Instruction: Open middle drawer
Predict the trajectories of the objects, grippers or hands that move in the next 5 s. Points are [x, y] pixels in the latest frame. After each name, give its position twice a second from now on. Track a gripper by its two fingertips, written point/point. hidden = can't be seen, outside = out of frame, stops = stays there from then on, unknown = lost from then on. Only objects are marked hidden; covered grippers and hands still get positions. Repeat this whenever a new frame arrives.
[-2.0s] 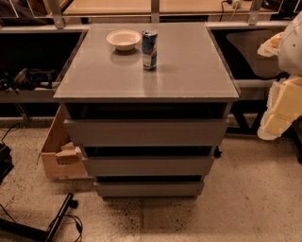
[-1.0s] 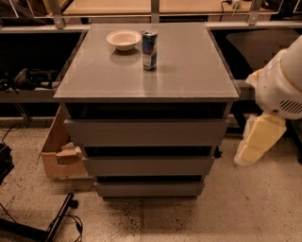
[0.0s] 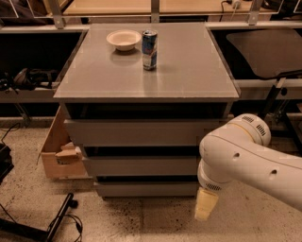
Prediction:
gray drawer: [148, 165] [148, 165] [148, 165] [148, 165] [148, 165] [148, 165] [148, 165] [148, 166] [148, 167] [148, 170] [148, 173]
robot gripper: [201, 218]/[208, 160] [193, 221]/[199, 166] [186, 221]/[192, 170] [180, 217]/[184, 173] [175, 211]/[179, 171] [171, 204]/[175, 166] [167, 196]/[171, 162] [166, 192]/[170, 161] [164, 189]/[169, 161] [166, 188]/[171, 165] [168, 187]/[172, 169]

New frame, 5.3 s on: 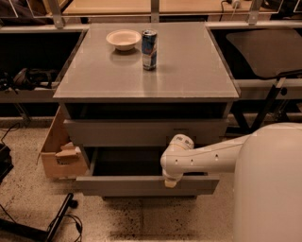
gray drawer: [148, 174] [148, 174] [148, 174] [148, 174] [148, 176] [148, 180] [148, 186] stops
robot gripper: [169, 186]/[174, 172] [168, 191]/[173, 171] [167, 200]/[172, 171] [166, 203]/[171, 171] [167, 209]/[172, 178] [171, 212]/[176, 188] [174, 217]/[178, 198] [175, 225]/[180, 205] [175, 224]/[179, 205] [174, 226]/[179, 204] [173, 236]/[179, 202]

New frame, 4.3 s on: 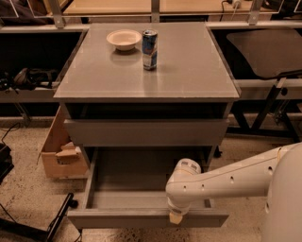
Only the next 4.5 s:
gray drawer: [148, 189] [148, 189] [148, 191] [148, 194] [148, 197] [148, 199] stops
robot gripper: [175, 223]/[179, 204] [174, 233]/[179, 202] [176, 237]/[181, 207] [179, 240]/[184, 214] [183, 240]/[187, 221] [184, 240]/[188, 225] [183, 240]/[188, 225] [186, 240]/[191, 219] [195, 239]/[200, 202] [203, 236]/[209, 184]

